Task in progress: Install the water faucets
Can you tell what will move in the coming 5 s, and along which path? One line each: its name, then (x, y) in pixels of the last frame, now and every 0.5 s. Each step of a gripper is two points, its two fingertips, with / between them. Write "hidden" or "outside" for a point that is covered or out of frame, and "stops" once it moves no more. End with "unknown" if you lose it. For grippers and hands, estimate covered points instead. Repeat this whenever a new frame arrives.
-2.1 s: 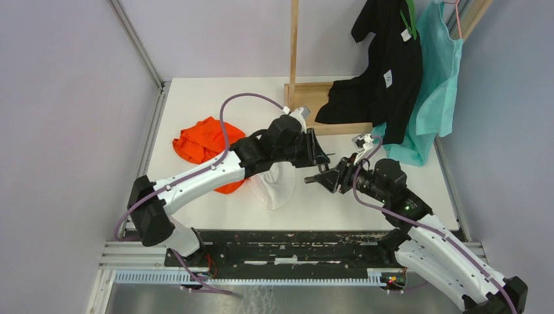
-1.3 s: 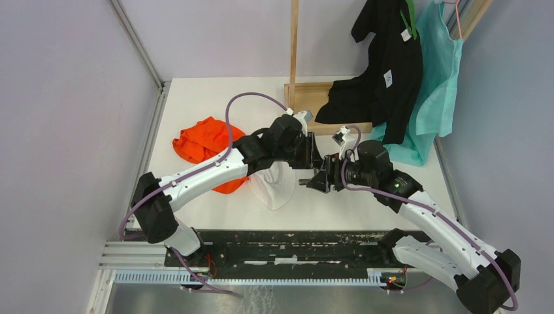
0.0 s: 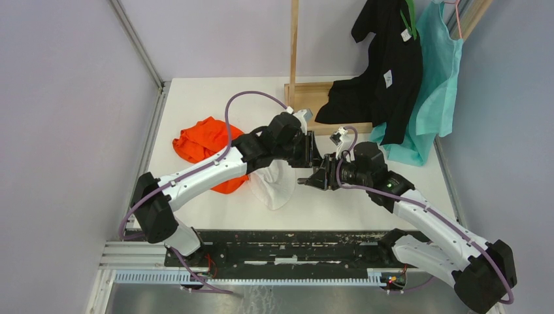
dark metal faucet with lever handle: (313, 179) (336, 178) (364, 174) (364, 175) (363, 175) (362, 175) (360, 174) (353, 161) (337, 155) (330, 169) (329, 167)
small silver pipe fitting: (315, 167) hidden hidden hidden hidden hidden hidden (297, 138) (293, 142) (289, 157) (286, 164)
robot's left gripper: (318, 164)/(325, 164) (305, 152)/(328, 153) (296, 156)/(316, 167) (298, 152)/(309, 159) (299, 156)/(307, 161) (300, 156)/(307, 161) (302, 155)/(308, 159) (300, 146)/(305, 146) (291, 143)/(293, 143) (287, 159)/(288, 157) (285, 165)/(286, 161)
robot's right gripper: (306, 182)/(310, 180) (338, 179)/(345, 178) (357, 175)/(364, 176) (357, 176)/(365, 177) (356, 177)/(363, 178) (354, 177)/(361, 178) (353, 177)/(360, 177) (344, 164)/(349, 162) (326, 160)/(330, 153) (322, 175)/(325, 166) (320, 167)/(324, 159)

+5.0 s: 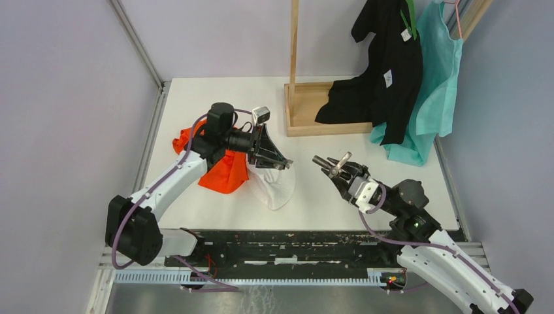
dark metal faucet with lever handle: (330, 166) (308, 184) (305, 191) (304, 187) (302, 186) (299, 186) (299, 187) (299, 187) (300, 188) (301, 187) (303, 184)
small silver pipe fitting: (286, 164) (285, 166) (282, 172) stops
robot's left gripper: (285, 166)/(286, 162) (283, 167)/(284, 163) (282, 173)/(283, 169) (281, 176)/(282, 171) stops
robot's right gripper: (321, 168)/(326, 159) (302, 183)/(305, 176) (299, 189)/(302, 182) (298, 184)/(301, 178) (296, 185)/(299, 179) stops

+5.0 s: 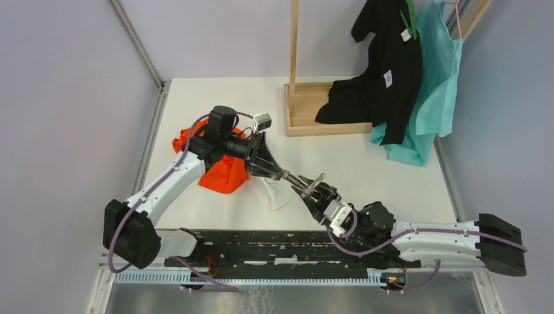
dark metal faucet with lever handle: (303, 184) (304, 179) (307, 172) (308, 166) (301, 154) (295, 152) (293, 158) (297, 165) (301, 170) (308, 170) (308, 168)
small silver pipe fitting: (280, 174) (280, 171) (281, 168) (282, 165) (276, 159) (270, 159) (272, 170) (277, 178) (286, 184) (291, 182) (292, 180)
robot's left gripper: (281, 178)/(282, 175) (281, 175)/(282, 173) (284, 171)/(283, 168) (283, 169)/(282, 167) (279, 164)/(278, 164) (276, 164)/(275, 166) (278, 176)/(276, 180) (286, 185)/(285, 190) (295, 183)/(297, 190) (298, 177)/(301, 184) (300, 177)/(303, 184)
robot's right gripper: (292, 184)/(298, 176) (292, 179)/(298, 171) (295, 173)/(300, 165) (294, 170)/(297, 163) (287, 162)/(288, 157) (282, 160)/(281, 156) (282, 169)/(281, 167) (287, 174)/(288, 175) (291, 177)/(295, 180) (296, 174)/(301, 179) (294, 165)/(306, 176)

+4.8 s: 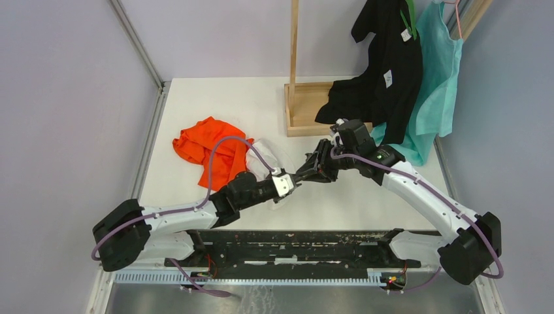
dark metal faucet with lever handle: (309, 170) (307, 165) (304, 161) (305, 159) (307, 168) (307, 171) (307, 173) (304, 171) (301, 168) (297, 165) (297, 164)
small silver pipe fitting: (293, 181) (291, 177) (288, 173) (286, 169) (283, 174) (282, 175) (282, 176) (281, 175) (280, 172) stops
robot's left gripper: (300, 176)/(302, 183) (301, 174)/(303, 181) (298, 169)/(301, 176) (296, 167)/(297, 174) (296, 181)/(294, 188) (294, 187)/(291, 193) (293, 187)/(290, 193) (294, 170)/(295, 177) (292, 173)/(294, 180) (289, 174)/(290, 180) (290, 178)/(289, 182)
robot's right gripper: (298, 172)/(303, 177) (294, 162)/(308, 174) (303, 162)/(320, 165) (330, 193)/(342, 166) (320, 187)/(328, 154) (308, 188)/(307, 158) (304, 176)/(304, 173) (301, 166)/(303, 163) (292, 157)/(301, 169) (304, 155)/(315, 167) (332, 194)/(341, 164)

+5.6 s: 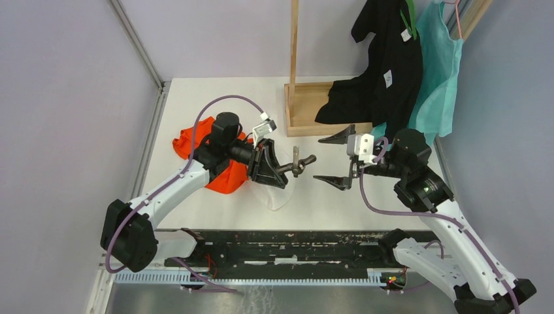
robot's right gripper: (314, 175)/(318, 142) (300, 178)/(298, 160) (296, 168)/(296, 163) (283, 159)/(293, 166) (320, 180)/(332, 161) (324, 176)/(334, 145) (316, 170)/(323, 143) (308, 169)/(311, 150) (308, 164)/(309, 154) (308, 162)/(309, 159) (301, 169)/(308, 163)

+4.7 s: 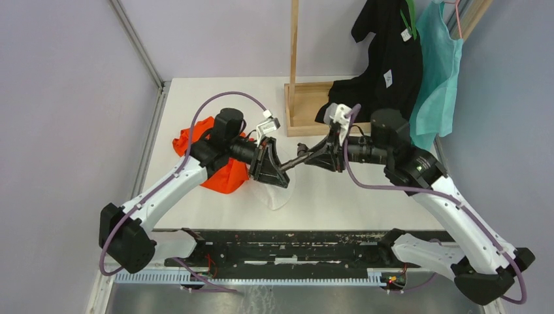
dark metal faucet with lever handle: (299, 158) (299, 166) (304, 169) (302, 172) (301, 174) (300, 172) (301, 167) (302, 161) stops
robot's left gripper: (289, 181)/(288, 184) (288, 182)/(287, 186) (289, 185)/(287, 189) (287, 187)/(285, 191) (288, 183)/(287, 187) (284, 182)/(285, 186) (287, 173)/(288, 177) (288, 169)/(289, 173) (287, 172)/(288, 175) (287, 171)/(287, 174) (288, 177)/(287, 180)
robot's right gripper: (305, 158)/(306, 155) (305, 179)/(315, 165) (313, 192)/(321, 162) (296, 181)/(299, 159) (294, 172)/(296, 169) (292, 167)/(294, 172) (296, 156)/(302, 175) (296, 164)/(303, 181) (295, 151)/(300, 167) (290, 144)/(300, 154) (319, 173)/(333, 155)

